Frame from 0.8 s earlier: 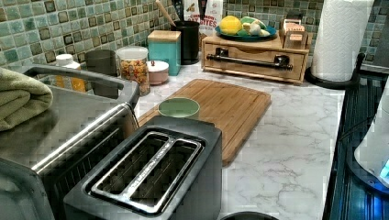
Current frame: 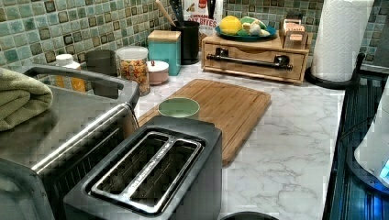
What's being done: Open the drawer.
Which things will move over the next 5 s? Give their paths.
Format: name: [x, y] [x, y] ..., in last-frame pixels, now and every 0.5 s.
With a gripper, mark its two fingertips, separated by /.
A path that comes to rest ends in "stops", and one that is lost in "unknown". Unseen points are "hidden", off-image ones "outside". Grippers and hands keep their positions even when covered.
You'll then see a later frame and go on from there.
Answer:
black robot gripper: [181, 20]/[210, 16] [191, 31]/[210, 24] [208, 40]/[220, 30] [220, 42]/[230, 31] [234, 48]/[243, 36] [244, 56]/[253, 43] [247, 63]/[256, 50] [242, 67]/[252, 54] [235, 72]/[245, 58] [230, 78]/[241, 65] [231, 83]/[241, 69]

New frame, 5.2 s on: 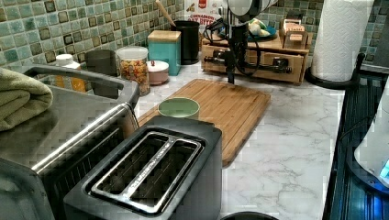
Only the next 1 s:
wooden drawer with black handle: [254, 60] [251, 62] [247, 67]
black robot gripper: [231, 84]/[241, 70] [224, 88]/[236, 74] [214, 97]/[228, 83]

